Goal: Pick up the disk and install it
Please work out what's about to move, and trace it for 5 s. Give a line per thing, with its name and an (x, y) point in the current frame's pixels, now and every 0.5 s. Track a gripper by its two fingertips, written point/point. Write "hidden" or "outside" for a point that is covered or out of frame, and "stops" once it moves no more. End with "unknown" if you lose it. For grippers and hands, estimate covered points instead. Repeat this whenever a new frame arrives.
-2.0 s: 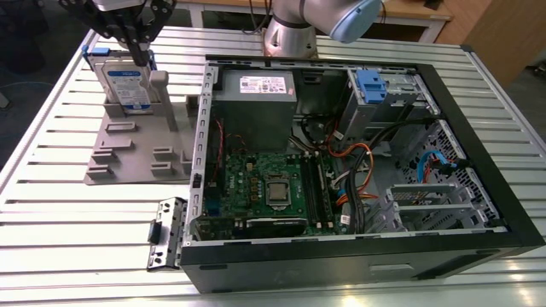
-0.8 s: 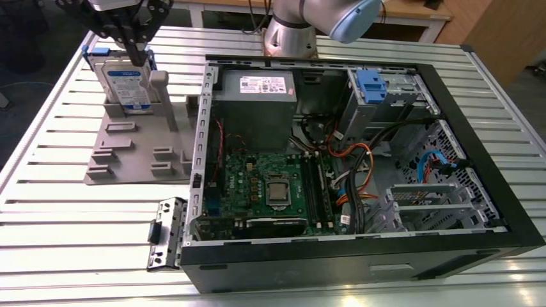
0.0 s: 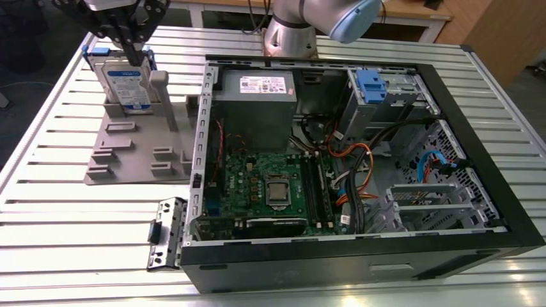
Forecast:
gripper: (140, 62)/(139, 62) (138, 62)/(138, 62) (137, 62)/(136, 62) (135, 62)/(135, 62) (133, 62)/(133, 62) (132, 62)/(132, 62) (130, 62)/(130, 62) (128, 62)/(128, 62) (126, 62)/(126, 62) (124, 62)/(124, 62) (122, 62)/(122, 62)

